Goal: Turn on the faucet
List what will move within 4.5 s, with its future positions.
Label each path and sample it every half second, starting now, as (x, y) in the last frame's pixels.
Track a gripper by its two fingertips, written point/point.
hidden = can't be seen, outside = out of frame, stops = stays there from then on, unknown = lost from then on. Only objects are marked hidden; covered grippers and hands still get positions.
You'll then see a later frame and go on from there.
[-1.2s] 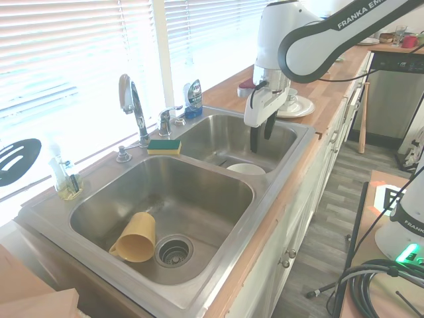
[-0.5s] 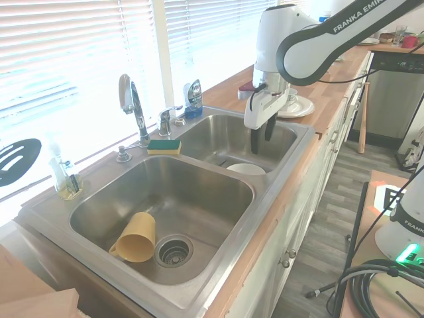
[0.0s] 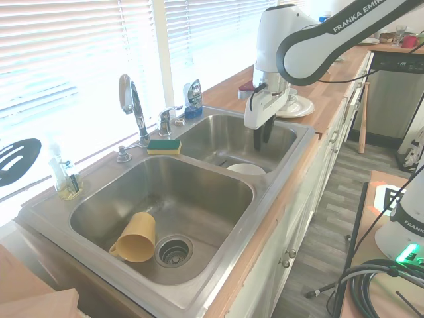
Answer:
robot gripper: (257, 150)/(266, 143) (255, 146)/(258, 143) (225, 134)/(227, 133) (202, 128)/(204, 127) (190, 126)/(192, 125) (180, 117)/(182, 116) (172, 108)/(174, 107) (171, 105)/(173, 104) (182, 119)/(184, 117) (214, 139)/(216, 138)

